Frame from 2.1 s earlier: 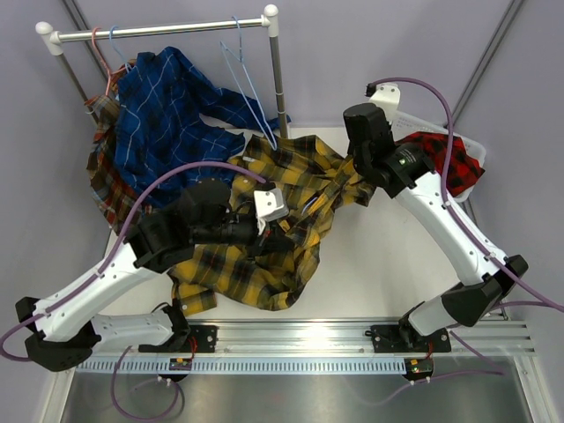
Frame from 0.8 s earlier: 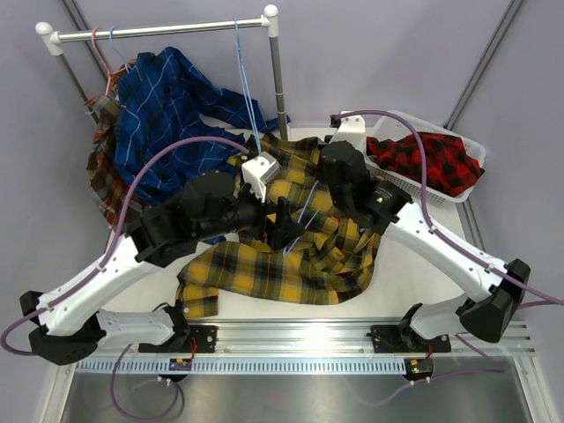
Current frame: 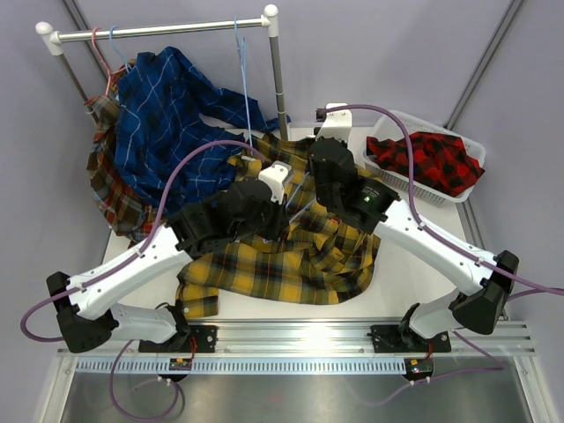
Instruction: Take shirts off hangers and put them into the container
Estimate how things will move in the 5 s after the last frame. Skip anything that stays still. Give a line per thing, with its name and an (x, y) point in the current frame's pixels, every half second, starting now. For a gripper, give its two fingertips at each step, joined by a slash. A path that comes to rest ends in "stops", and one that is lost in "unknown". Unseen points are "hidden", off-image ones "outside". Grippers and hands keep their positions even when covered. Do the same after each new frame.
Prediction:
light blue hanger: (297, 194) (287, 194) (272, 196) (251, 196) (224, 182) (197, 169) (189, 170) (184, 154) (188, 101) (203, 65) (213, 77)
robot's left gripper: (286, 222)/(287, 222) (268, 228)/(268, 228) (246, 240)/(246, 240) (230, 248)/(230, 248) (205, 244)/(205, 244) (188, 228)/(188, 228) (187, 227)/(187, 227) (183, 228)/(183, 228) (182, 162)/(182, 162) (200, 120)/(200, 120) (204, 138)/(210, 138)
robot's right gripper: (322, 141)/(322, 141) (301, 152)/(321, 151) (303, 161)/(338, 155) (317, 176)/(349, 166) (322, 189)/(354, 179) (322, 192)/(354, 183) (327, 194)/(358, 184) (326, 196)/(358, 186) (329, 203)/(360, 193) (329, 209)/(360, 199) (325, 212)/(356, 202)

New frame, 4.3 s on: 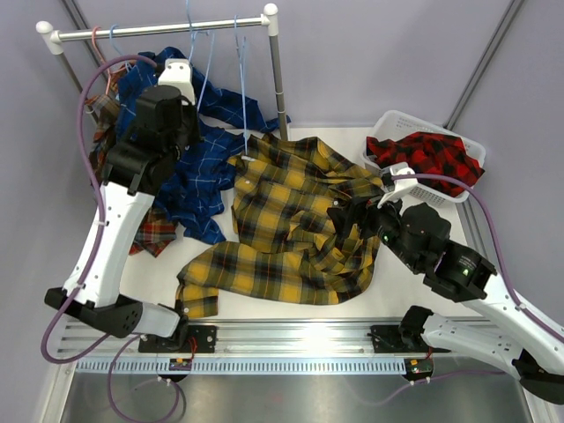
yellow plaid shirt: (291, 229) (291, 228) (292, 228) (292, 227) (294, 223) (302, 207) (310, 192) (308, 192) (308, 191) (312, 196) (350, 150)
light blue hanger: (199, 62) (210, 73) (221, 84) (222, 88) (223, 89) (220, 90) (215, 90) stops
robot's left gripper: (192, 120)/(192, 120) (207, 135)/(207, 135) (180, 137)/(216, 136) (156, 171)/(194, 168) (141, 171)/(179, 164) stops
robot's right gripper: (330, 208)/(361, 197) (327, 210)/(358, 200) (311, 225)/(341, 214) (281, 255)/(306, 240) (274, 267)/(282, 260) (328, 181)/(328, 181) (342, 173)/(346, 173) (322, 167)/(348, 164) (318, 172)/(336, 165) (329, 179)/(329, 179) (364, 98)/(364, 98)

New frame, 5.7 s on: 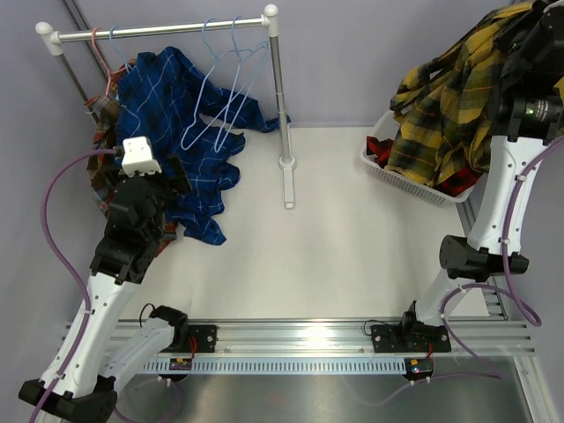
yellow plaid shirt: (465, 99) (434, 120) (420, 141) (412, 148) (407, 151) (408, 151) (417, 150) (424, 150) (429, 150) stops
robot's right gripper: (522, 13)/(522, 13) (478, 55)/(478, 55) (454, 117)/(454, 117) (437, 163)/(437, 163) (430, 170)/(437, 179) (416, 118)/(442, 129) (349, 157)/(373, 151) (363, 159)/(368, 157) (402, 150)/(402, 150) (400, 175)/(400, 175) (396, 172)/(399, 173)

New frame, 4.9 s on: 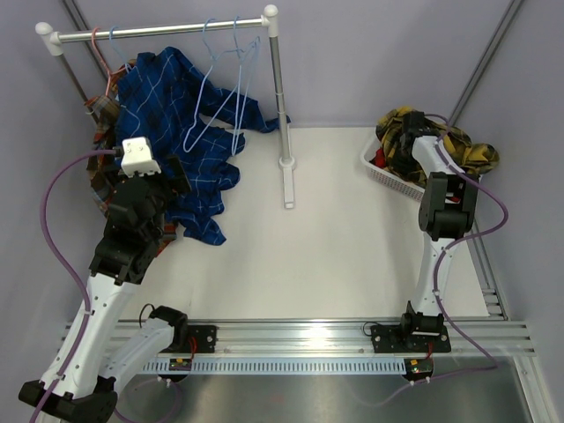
yellow plaid shirt: (432, 146) (429, 153) (424, 155) (423, 155) (423, 155) (422, 154) (419, 153) (414, 153) (414, 155) (417, 157) (421, 159)
robot's right gripper: (397, 176)/(397, 176) (403, 132)/(422, 139) (473, 139)/(489, 153) (476, 153)/(488, 166) (477, 150)/(488, 162) (481, 155)/(481, 155) (463, 146)/(463, 146) (435, 161)/(435, 161) (429, 166)/(431, 167) (440, 144)/(452, 153) (467, 109)/(496, 132)

